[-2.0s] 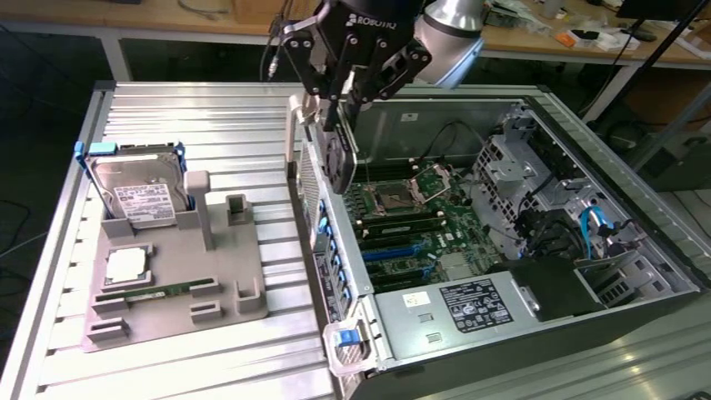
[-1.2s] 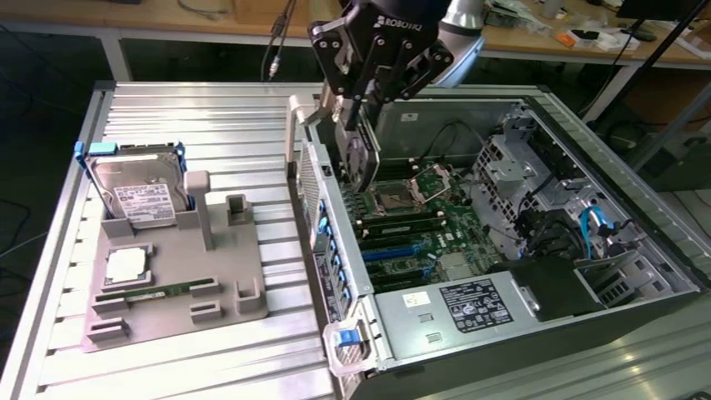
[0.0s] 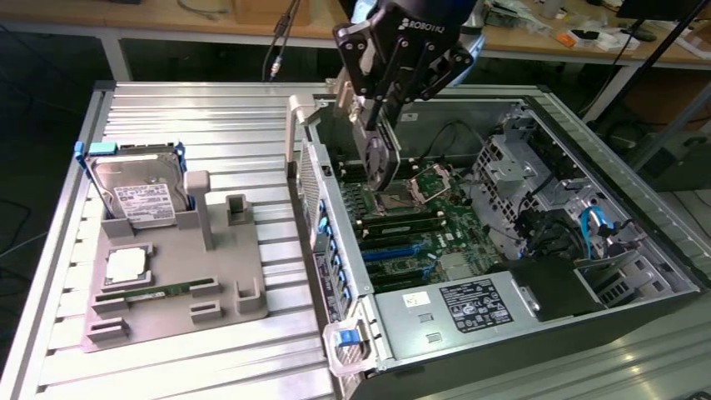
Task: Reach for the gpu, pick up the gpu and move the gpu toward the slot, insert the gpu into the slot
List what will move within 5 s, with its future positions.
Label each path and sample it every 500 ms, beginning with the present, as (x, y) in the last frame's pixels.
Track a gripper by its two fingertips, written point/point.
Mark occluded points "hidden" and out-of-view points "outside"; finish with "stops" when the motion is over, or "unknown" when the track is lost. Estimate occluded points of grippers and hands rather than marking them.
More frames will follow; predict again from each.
graphics card: (374, 132) (382, 132) (392, 132) (403, 131) (410, 131) (417, 130) (423, 129) (430, 129) (437, 128) (443, 128) (448, 128)
gripper: (385, 124)/(370, 124) (389, 124)/(375, 124) (402, 124)/(388, 124) (414, 124)/(401, 123) (423, 124)/(410, 123) (428, 124)/(415, 123) (435, 123)/(422, 123) (442, 123)/(429, 123) (448, 123)/(435, 123) (454, 123)/(441, 123) (463, 122)/(450, 123)

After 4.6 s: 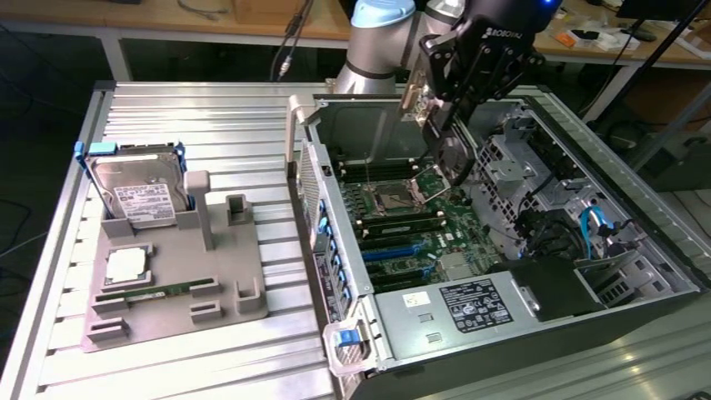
graphics card: (444, 128) (449, 128) (453, 128) (458, 128) (462, 128) (463, 127) (463, 127) (463, 127) (461, 127) stops
gripper: (456, 123)/(443, 123) (464, 122)/(452, 123) (471, 122)/(458, 123) stops

